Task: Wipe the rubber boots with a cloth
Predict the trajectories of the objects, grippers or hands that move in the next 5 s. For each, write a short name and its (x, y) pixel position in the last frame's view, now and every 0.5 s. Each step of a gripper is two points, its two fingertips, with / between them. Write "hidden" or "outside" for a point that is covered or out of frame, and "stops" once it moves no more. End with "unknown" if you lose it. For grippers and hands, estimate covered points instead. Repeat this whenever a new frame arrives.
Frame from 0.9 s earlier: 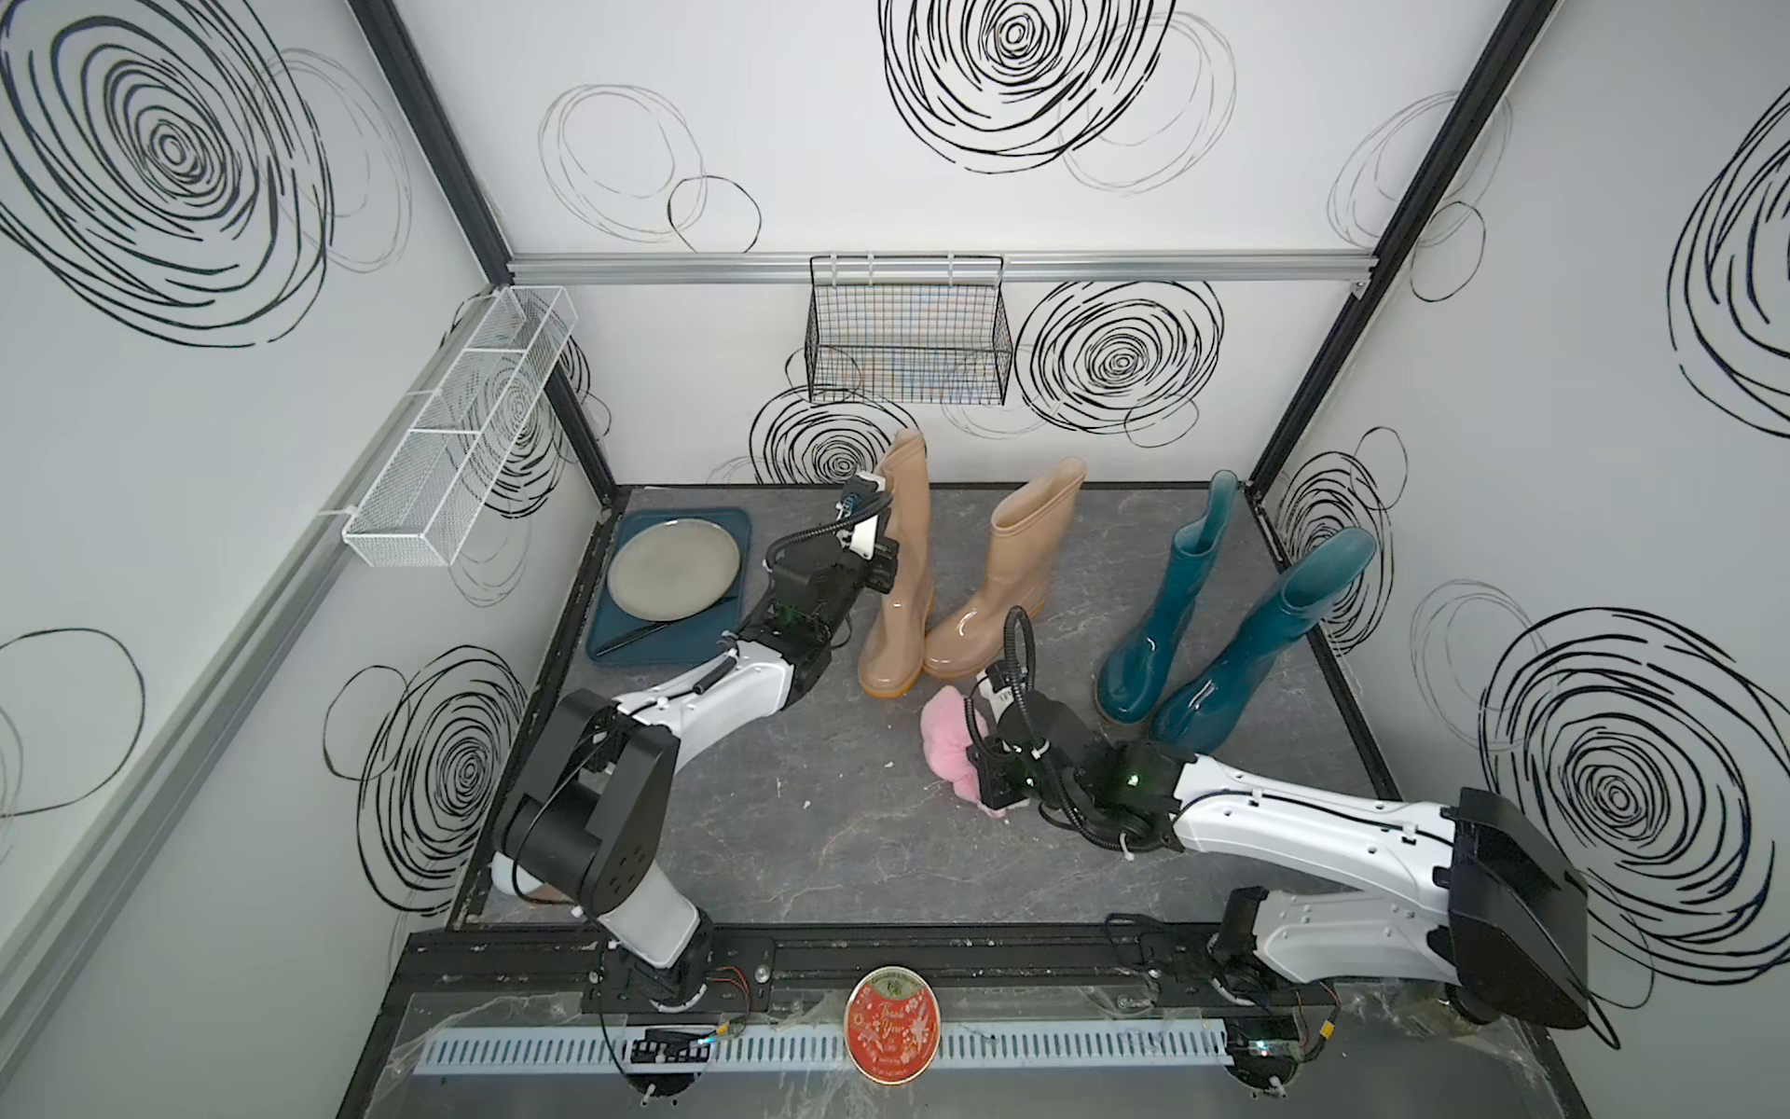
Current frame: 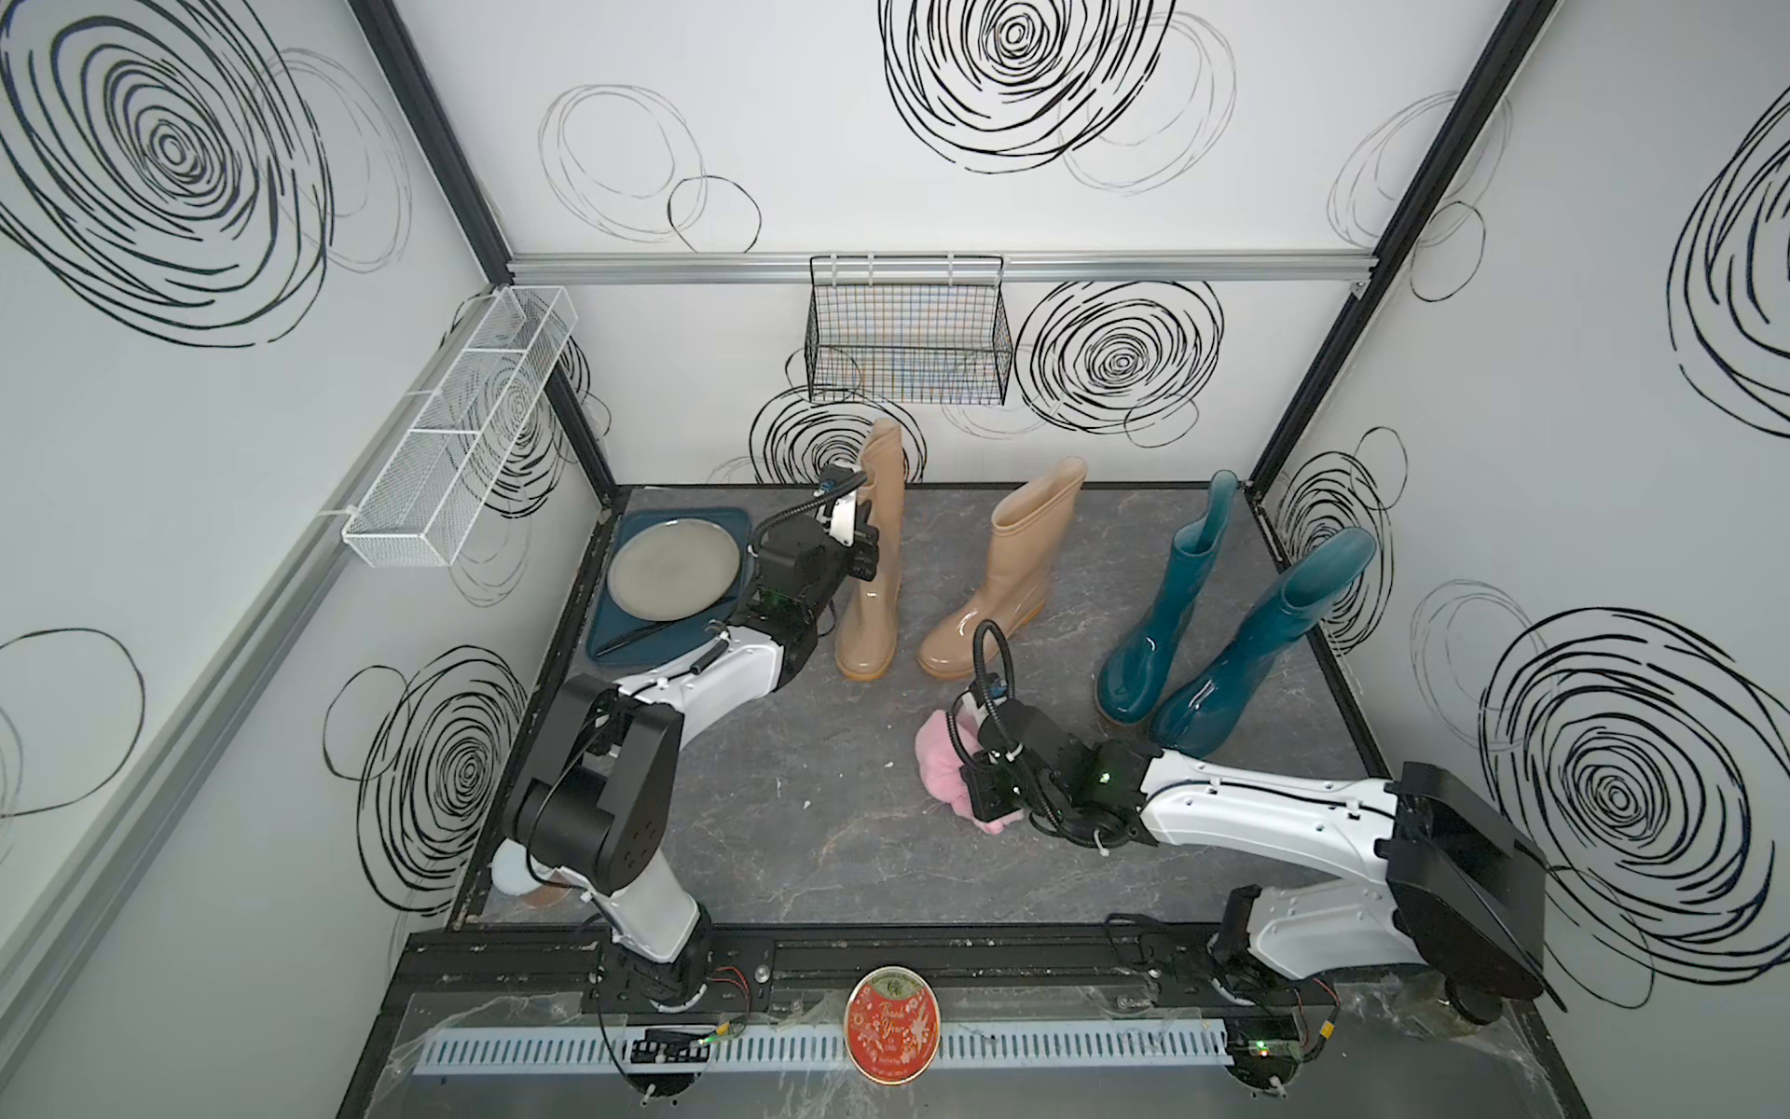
pink cloth: (957, 764) (950, 775) (940, 794) (957, 810) (963, 834) (945, 856) stops
left gripper: (878, 509)/(862, 490) (895, 508)/(866, 490) (915, 501)/(864, 490) (907, 500)/(848, 493) (875, 528)/(814, 524) (850, 615)/(790, 606) (803, 638)/(744, 629) (777, 634)/(718, 627) (756, 626)/(697, 621) (741, 623)/(682, 623) (741, 654)/(683, 651)
right gripper: (959, 778)/(971, 747) (940, 794)/(952, 754) (912, 822)/(926, 767) (928, 807)/(936, 751) (949, 786)/(956, 731) (1035, 725)/(1047, 667) (1123, 679)/(1134, 612) (1152, 669)/(1170, 612) (1168, 669)/(1194, 624) stops

